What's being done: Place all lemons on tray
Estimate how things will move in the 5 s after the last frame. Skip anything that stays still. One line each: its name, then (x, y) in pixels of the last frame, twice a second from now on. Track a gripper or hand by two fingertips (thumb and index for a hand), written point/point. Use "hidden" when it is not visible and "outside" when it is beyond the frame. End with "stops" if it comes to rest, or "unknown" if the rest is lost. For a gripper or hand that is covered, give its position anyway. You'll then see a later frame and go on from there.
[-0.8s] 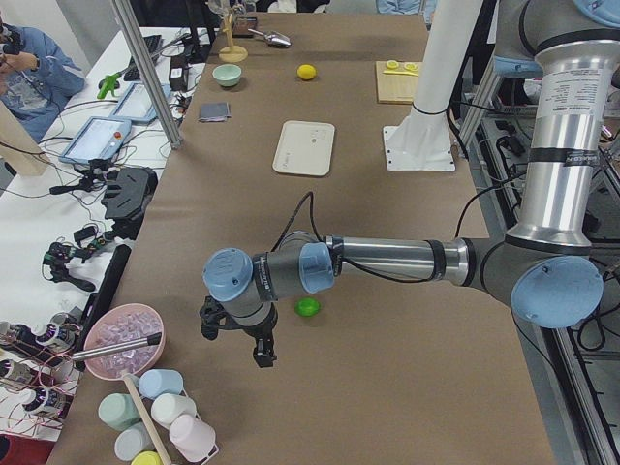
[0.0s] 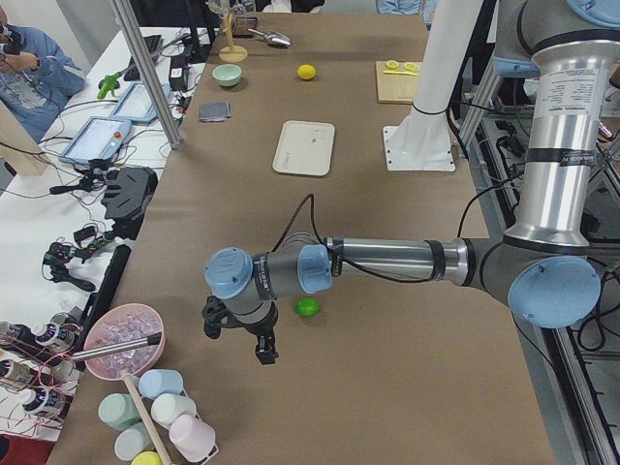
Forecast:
green lemon: (307, 307) (307, 307) (307, 307) (307, 307) (307, 307) (309, 301) (311, 293) (309, 275) (298, 235) (292, 204) (293, 189)
yellow lemon: (306, 72) (306, 72) (306, 72) (306, 72) (306, 72) (306, 72) (306, 72) (303, 71) (293, 67) (289, 73) (295, 94)
left gripper: (267, 363)/(268, 357) (285, 341)/(286, 328) (298, 325)/(299, 309) (302, 325)/(303, 307) (306, 325)/(306, 305) (308, 316)/(309, 299) (310, 306)/(311, 291) (307, 286)/(309, 273) (295, 244)/(299, 233) (289, 213)/(293, 203) (291, 196)/(294, 187)
right gripper: outside outside outside outside (299, 66)/(299, 60) (302, 70)/(302, 63) (304, 74)/(304, 67) (303, 77)/(303, 69) (292, 74)/(293, 66) (288, 80)/(289, 72) (294, 100)/(295, 92)
human hand: (9, 57)/(2, 54) (10, 59)/(3, 62) (11, 61)/(3, 67) stops

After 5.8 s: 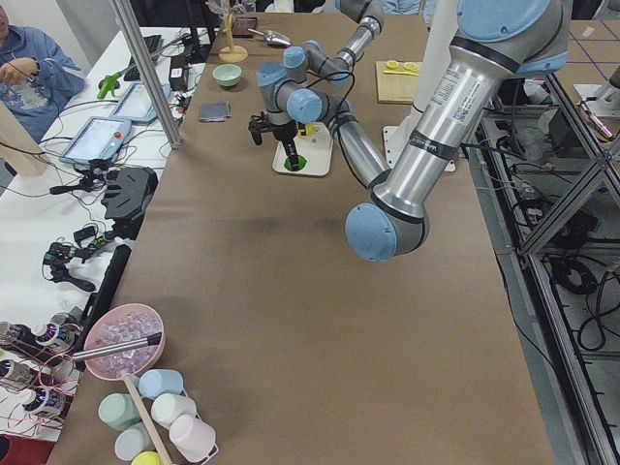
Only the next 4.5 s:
green lemon: (295, 163) (295, 156) (295, 150) (295, 154) stops
left gripper: (294, 170)/(296, 160) (297, 162)/(294, 154) (298, 155)/(293, 148) (299, 157)/(293, 151) (300, 159)/(294, 153) (279, 186)/(279, 179) (272, 249)/(273, 242) (274, 294)/(275, 287) (279, 321)/(280, 314) (284, 347)/(284, 340)
right gripper: (303, 135)/(304, 126) (295, 114)/(296, 106) (288, 92)/(288, 85) (285, 59)/(285, 53) (283, 26)/(283, 21) outside outside outside outside outside

